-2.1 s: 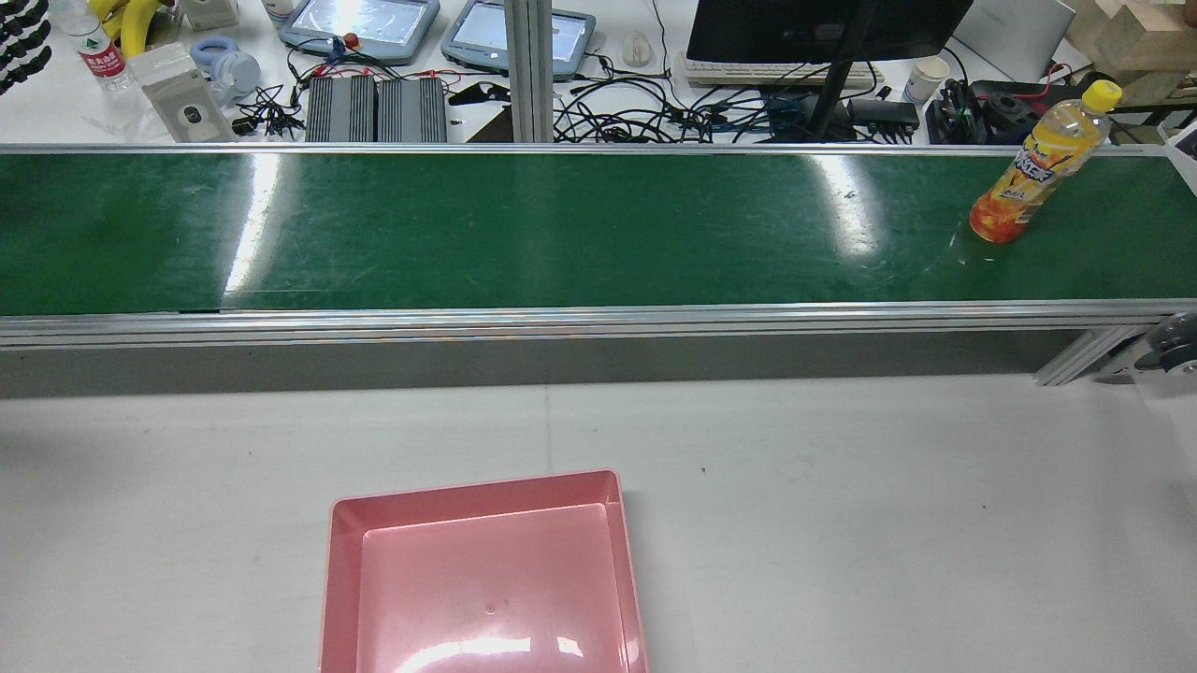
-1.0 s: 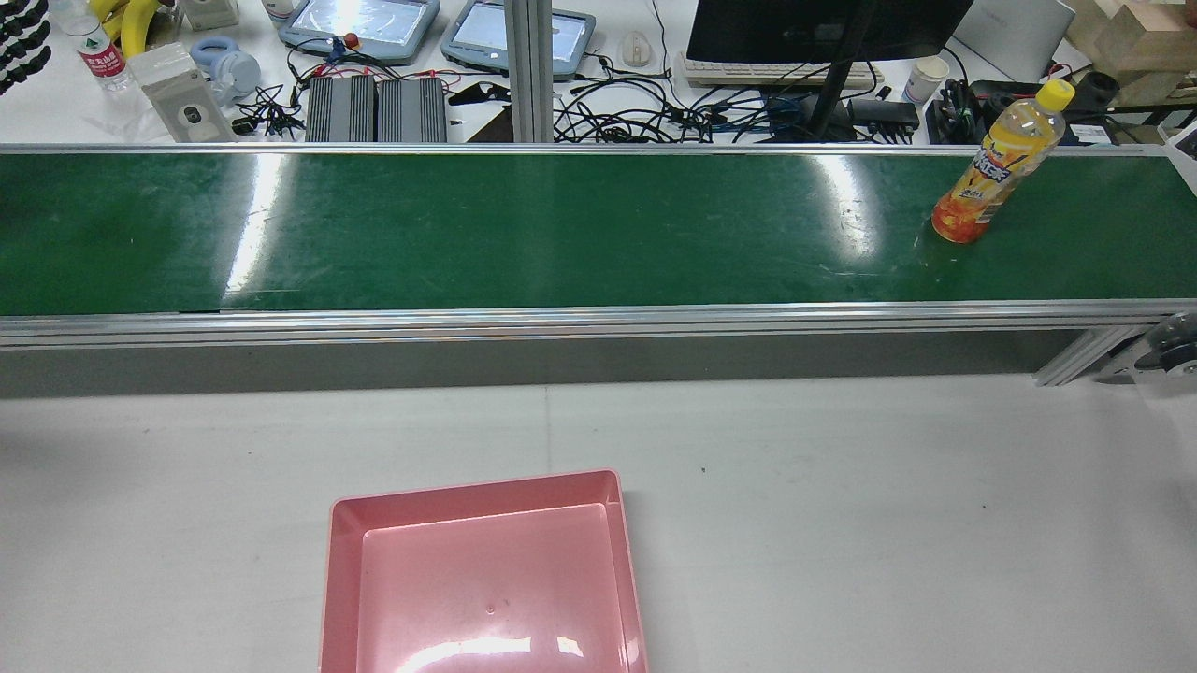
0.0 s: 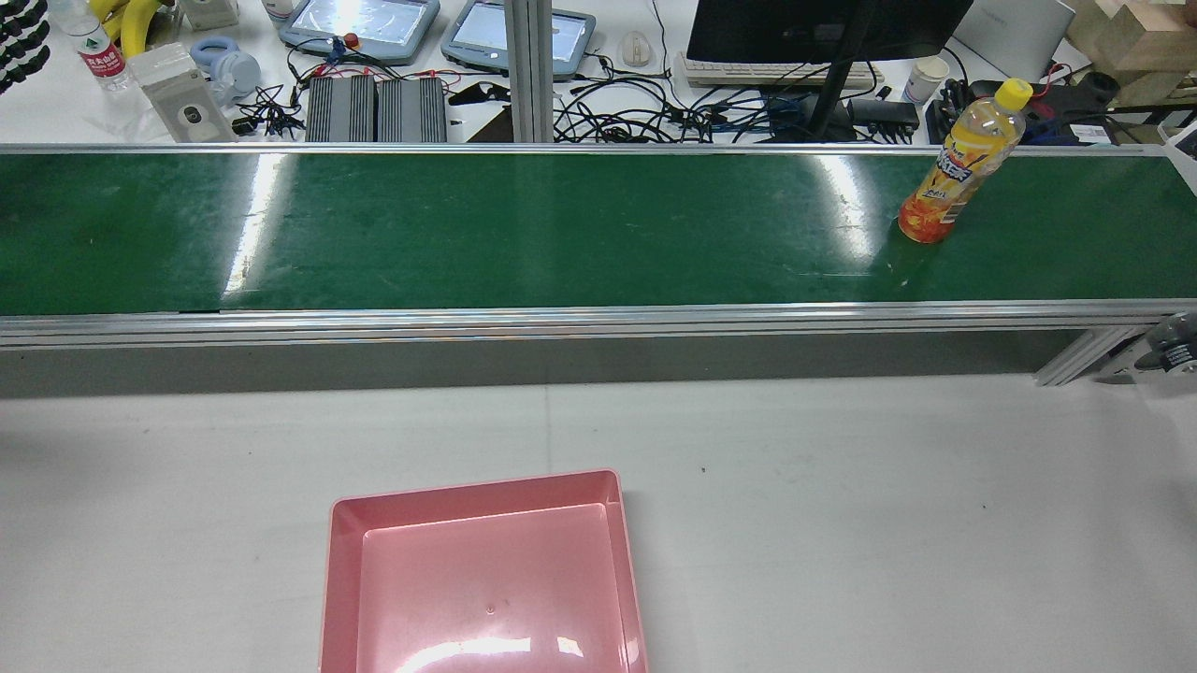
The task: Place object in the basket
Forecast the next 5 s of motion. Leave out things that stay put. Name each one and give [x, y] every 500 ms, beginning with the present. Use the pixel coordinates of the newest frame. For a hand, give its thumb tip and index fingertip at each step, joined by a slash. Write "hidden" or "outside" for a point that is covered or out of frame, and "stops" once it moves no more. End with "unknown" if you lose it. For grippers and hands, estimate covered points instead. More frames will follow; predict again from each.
orange drink bottle with yellow cap: [961, 164] [943, 164] [924, 164] [906, 164] [887, 164] [865, 164] [846, 164] [826, 163] [807, 163] [787, 163] [767, 163]
robot's left hand: [25, 78] [25, 78] [24, 78] [23, 79] [20, 77] [16, 75] [9, 71] stops

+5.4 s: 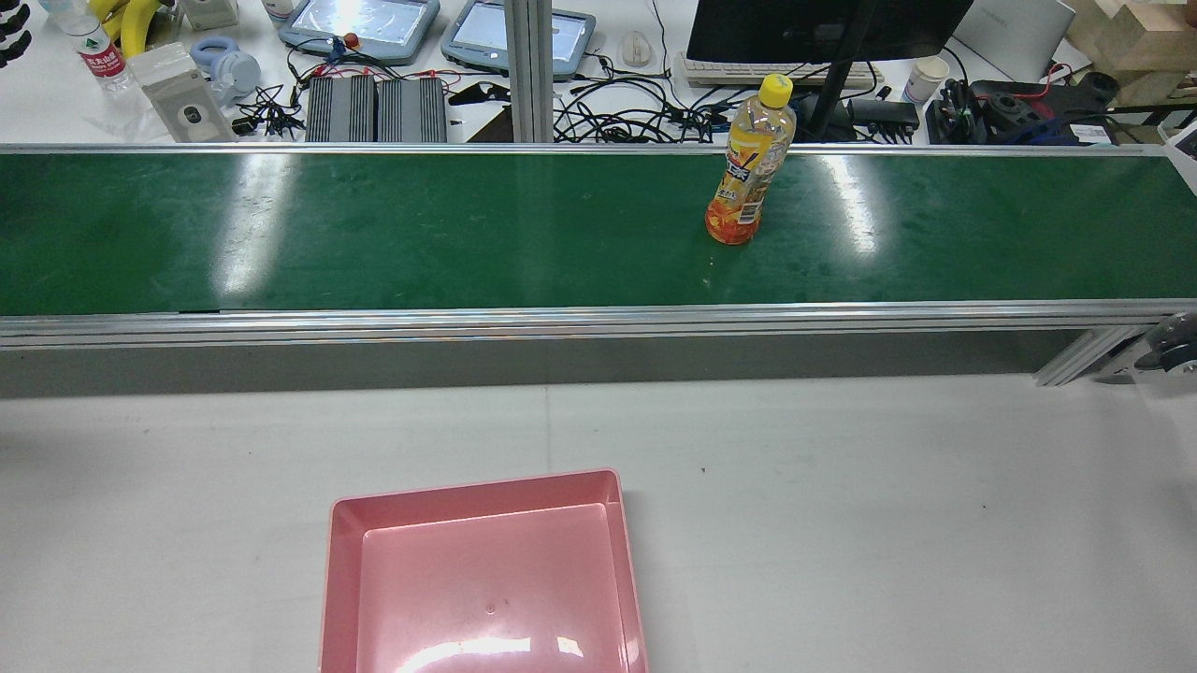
orange drink bottle with yellow cap: [750, 163] [730, 163] [711, 163] [691, 163] [671, 163] [652, 163] [634, 163] [615, 163] [594, 162] [573, 161] [551, 161]

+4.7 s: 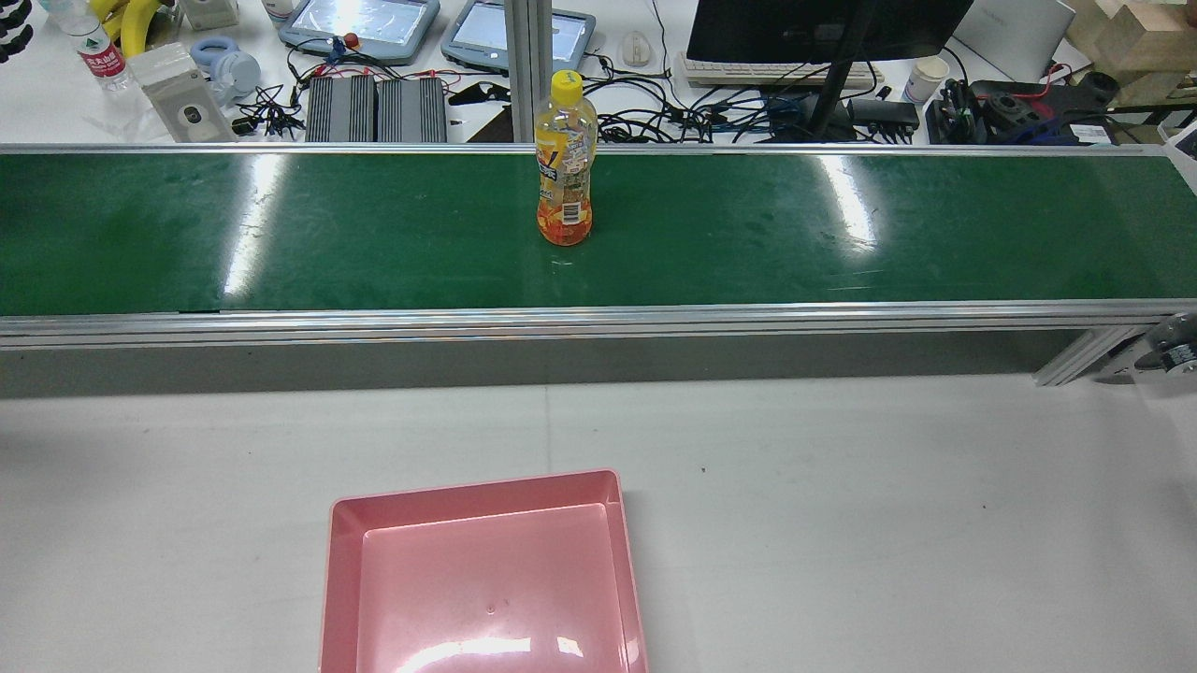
orange drink bottle with yellow cap: [565, 161] [544, 161] [523, 161] [501, 161] [480, 161] [456, 161] [433, 161] [410, 161] [389, 161] [368, 160] [347, 159]
five-fingered robot hand: [0, 135]/[15, 0] [0, 135]/[15, 0] [0, 135]/[15, 0] [0, 136]/[15, 0] [0, 136]/[15, 0] [0, 135]/[18, 0] [34, 169]/[80, 27] [98, 213]/[179, 57] [151, 212]/[224, 54] [199, 212]/[259, 58] [230, 205]/[278, 53]

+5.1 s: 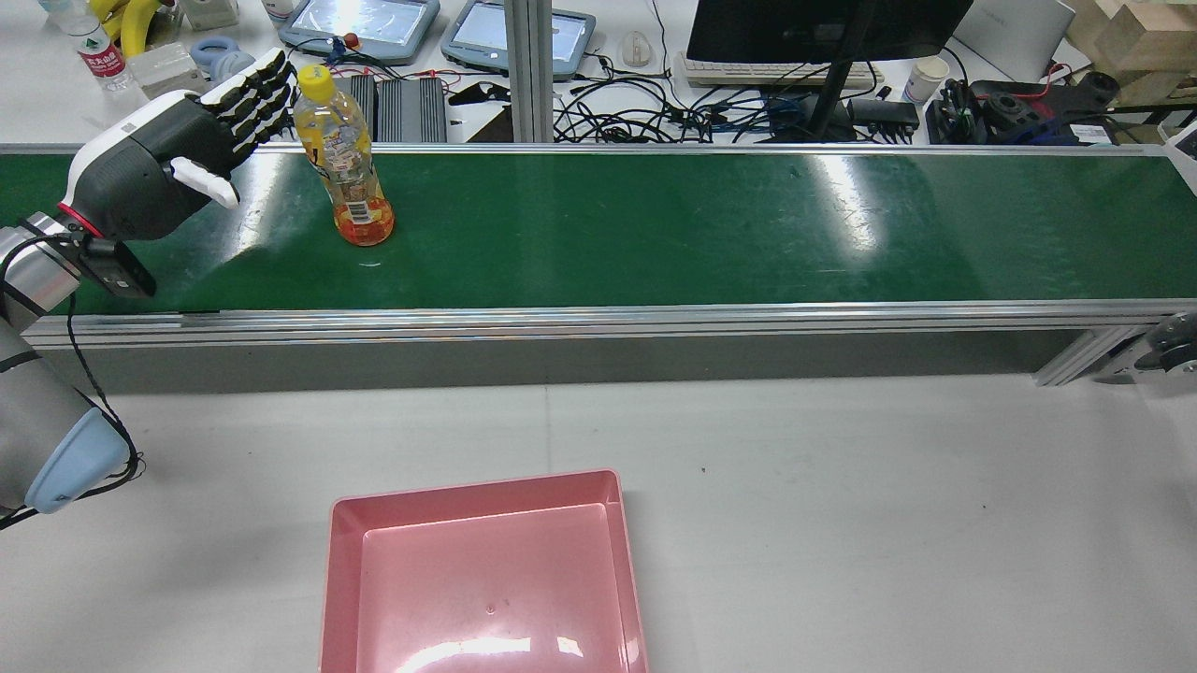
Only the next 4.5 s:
orange drink bottle with yellow cap: [344, 159] [321, 159] [296, 163] [289, 154] [270, 159] [306, 238] [317, 328] [332, 421] [343, 486] [449, 588]
five-fingered robot hand: [234, 204]/[281, 52] [280, 195]/[325, 48] [303, 176]/[327, 70] [309, 145]/[303, 82] [287, 151]/[287, 89] [323, 238]/[325, 171] [338, 339]/[341, 265] [355, 441]/[363, 358] [370, 507]/[381, 430] [327, 586]/[423, 402]

